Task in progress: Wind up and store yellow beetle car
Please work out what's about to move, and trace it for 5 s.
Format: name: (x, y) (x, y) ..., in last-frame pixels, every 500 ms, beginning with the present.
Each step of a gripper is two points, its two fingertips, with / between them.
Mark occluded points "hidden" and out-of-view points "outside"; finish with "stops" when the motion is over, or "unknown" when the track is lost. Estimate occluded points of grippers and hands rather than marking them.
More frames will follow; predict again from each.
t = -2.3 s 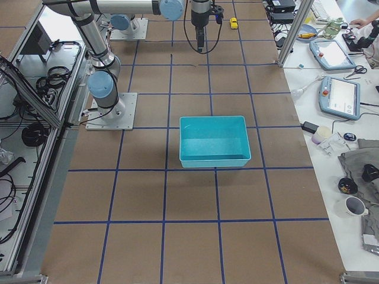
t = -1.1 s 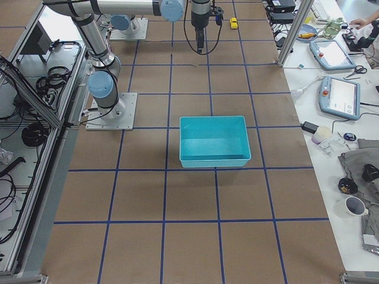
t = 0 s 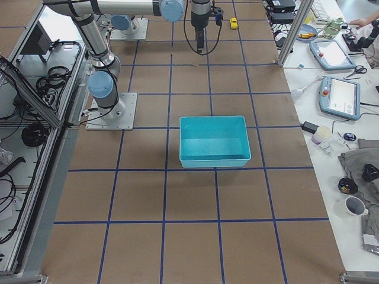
robot's left gripper: outside outside outside outside outside outside outside outside/(208, 4) (231, 8)/(219, 10) (239, 14)/(227, 15) (241, 20)/(229, 20)

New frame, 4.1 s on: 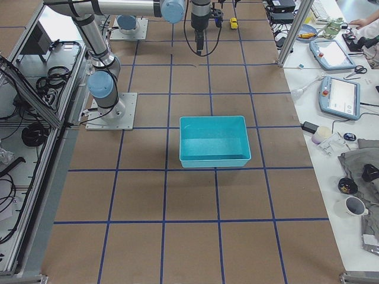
robot's left gripper: (234, 10)/(222, 11) (240, 16)/(229, 16) (240, 21)/(229, 21) (238, 23)/(228, 23) (236, 24)/(229, 24) (235, 24)/(230, 24) (236, 23)/(231, 23) stops

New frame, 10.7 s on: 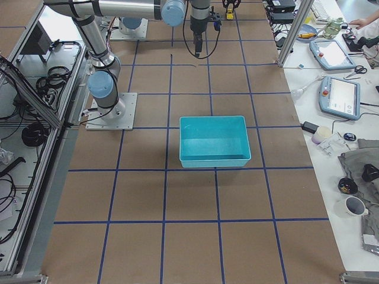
yellow beetle toy car: (230, 14) (232, 31) (234, 47) (236, 64) (239, 82) (240, 85) stops
robot's left gripper: (232, 16)/(227, 16) (235, 15)/(225, 14) (235, 15)/(224, 14) (235, 15)/(224, 14) (235, 14)/(225, 14) (234, 10)/(224, 11) (230, 1)/(221, 4) outside/(211, 1) outside outside outside
robot's right gripper: (196, 45)/(197, 57) (196, 45)/(197, 57) (196, 45)/(197, 57) (198, 49)/(199, 61) (202, 50)/(203, 62) (214, 55)/(219, 66) (224, 67)/(236, 74) (229, 75)/(242, 80) (228, 80)/(241, 84) (231, 80)/(245, 83) (233, 82)/(247, 84)

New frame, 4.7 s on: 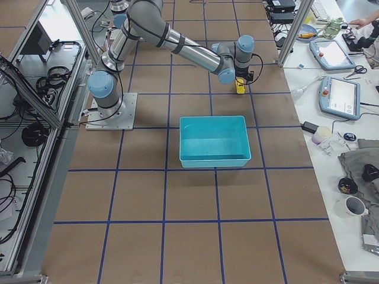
yellow beetle toy car: (240, 86) (240, 86) (240, 85) (239, 79) (234, 87) (226, 107) (218, 126) (214, 136) (213, 142) stops
robot's right gripper: (232, 81)/(246, 84) (234, 83)/(248, 85) (235, 86)/(245, 87) (235, 81)/(242, 82) (232, 77)/(240, 79) (227, 96)/(236, 98) (213, 124)/(222, 125) (209, 139)/(217, 139) (208, 141)/(218, 141) (209, 131)/(227, 133) (209, 113)/(223, 124)

